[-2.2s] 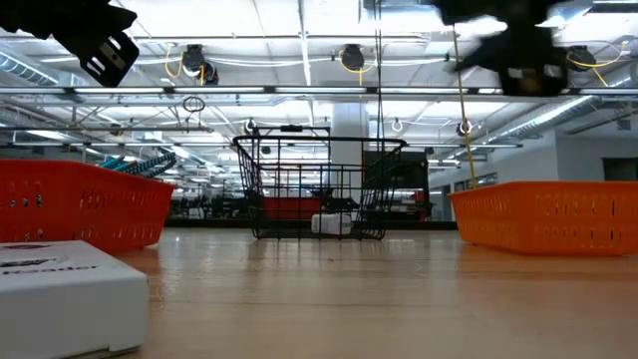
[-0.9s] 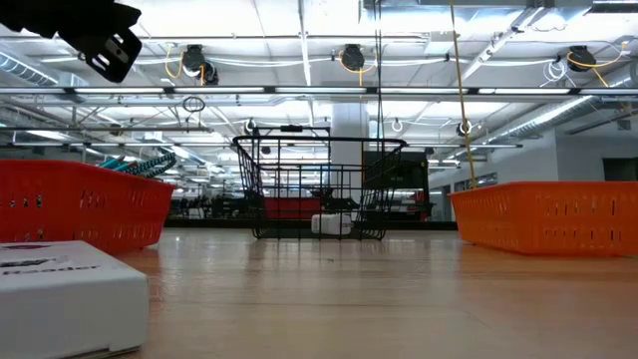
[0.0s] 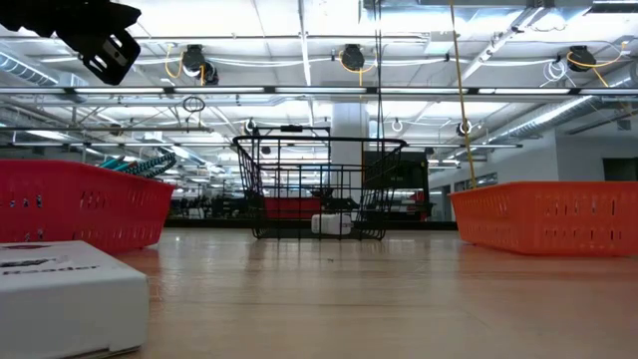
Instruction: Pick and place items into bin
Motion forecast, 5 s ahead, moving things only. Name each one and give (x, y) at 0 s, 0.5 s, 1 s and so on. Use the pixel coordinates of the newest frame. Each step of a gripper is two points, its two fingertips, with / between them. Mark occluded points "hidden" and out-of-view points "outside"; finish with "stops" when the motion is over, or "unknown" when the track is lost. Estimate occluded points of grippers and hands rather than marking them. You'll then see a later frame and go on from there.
robot's left gripper: (138, 14)/outside (134, 11)/outside (133, 11)/outside (135, 11)/outside (136, 8)/outside (137, 14)/outside (132, 37)/(113, 20) (134, 32)/(114, 13) stops

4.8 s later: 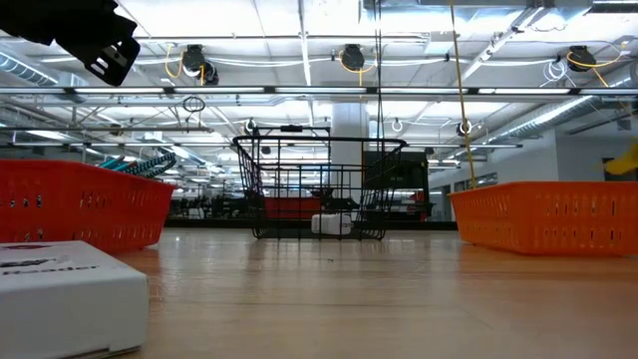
robot's left gripper: (134, 27)/(115, 9) (134, 30)/(115, 12) (134, 29)/(115, 12) (135, 28)/(115, 10) (139, 30)/(121, 13) (139, 30)/(121, 13) (144, 30)/(127, 14) (149, 35)/(134, 19) stops
robot's right gripper: outside outside outside outside (605, 227)/(625, 286) (435, 70)/(484, 217) (611, 79)/outside outside outside outside outside

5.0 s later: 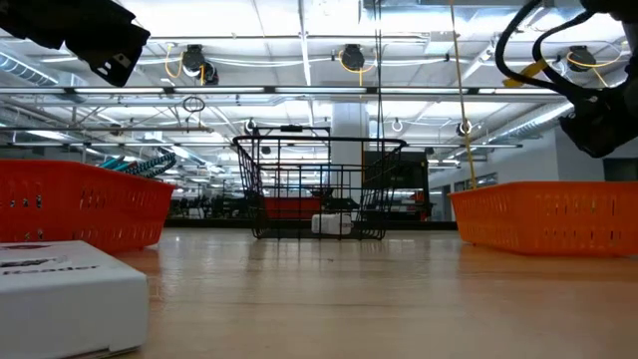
small white charger: hidden hidden hidden hidden hidden hidden hidden (415, 86) (358, 85) (337, 124) (335, 178)
robot's right gripper: outside outside outside outside outside outside outside (380, 55)/(387, 76) (346, 57)/(353, 71) (313, 119)/(324, 125) (318, 181)/(331, 184)

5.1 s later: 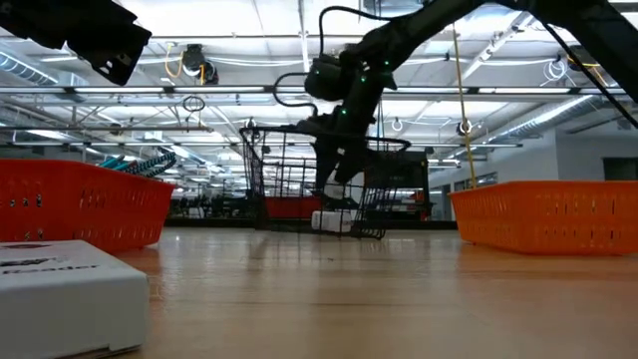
small white charger: (334, 188) (308, 213) (298, 223) stops
black wire basket: (323, 182) (312, 185) stops
green and white Acer box: hidden hidden hidden hidden hidden hidden hidden hidden (617, 258) (590, 260) (592, 262)
robot's left gripper: (151, 37)/(136, 22) (151, 37)/(136, 22) (149, 39)/(134, 23) (144, 41)/(129, 24) (148, 26)/(133, 7) (148, 28)/(133, 8) (148, 28)/(133, 9) (148, 28)/(133, 8) outside (153, 11)/outside outside
robot's right gripper: (322, 186)/(335, 190) (315, 183)/(330, 189) (313, 141)/(326, 149) (394, 59)/(409, 73) (561, 84)/(562, 85) outside outside outside outside outside outside

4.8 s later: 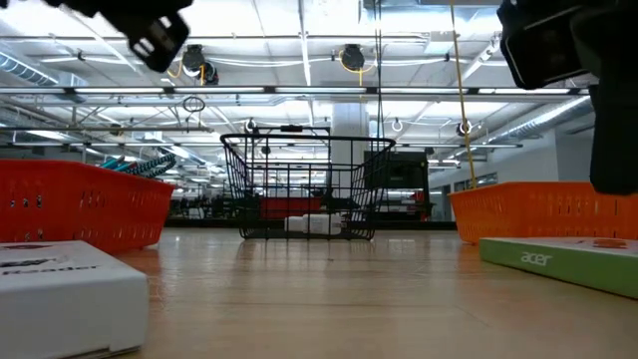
green and white Acer box: (592, 262) (592, 262) (592, 262) (592, 262) (592, 262) (592, 262) (593, 262) (595, 262) (590, 262) (576, 262) (563, 261)
robot's left gripper: outside (280, 44)/(279, 43) (312, 95)/(312, 95) (391, 161)/(391, 161) (507, 149)/(507, 148) (532, 194)/(533, 193) (539, 191)/(540, 191) (535, 261)/(535, 261) (520, 276)/(520, 276) (491, 300)/(491, 300) (483, 312)/(484, 312)
robot's right gripper: (616, 180)/(616, 180) outside outside outside outside outside outside outside outside outside outside

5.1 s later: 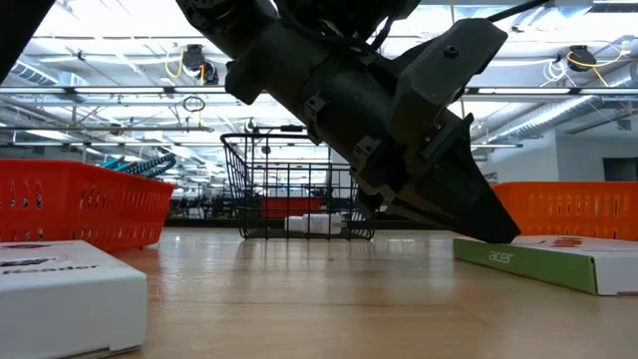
green and white Acer box: (561, 261) (572, 248) (592, 271) (568, 279) (567, 284) (572, 285) (560, 277) (537, 256) (511, 235) (473, 212) (436, 189)
robot's left gripper: (477, 317)/(478, 317) (484, 317)/(484, 317) (513, 289)/(514, 289) (497, 241)/(497, 241) (425, 214)/(425, 214) (437, 235)/(438, 235) (461, 262)/(461, 262) (447, 281)/(448, 281) (460, 265)/(461, 265) (456, 263)/(458, 263) (437, 245)/(439, 246)
robot's right gripper: outside (585, 127)/(611, 191) (538, 88)/(557, 155) outside outside outside outside (605, 263)/(605, 264) (540, 211)/(540, 211) (465, 145)/(465, 145) (433, 160)/(433, 160)

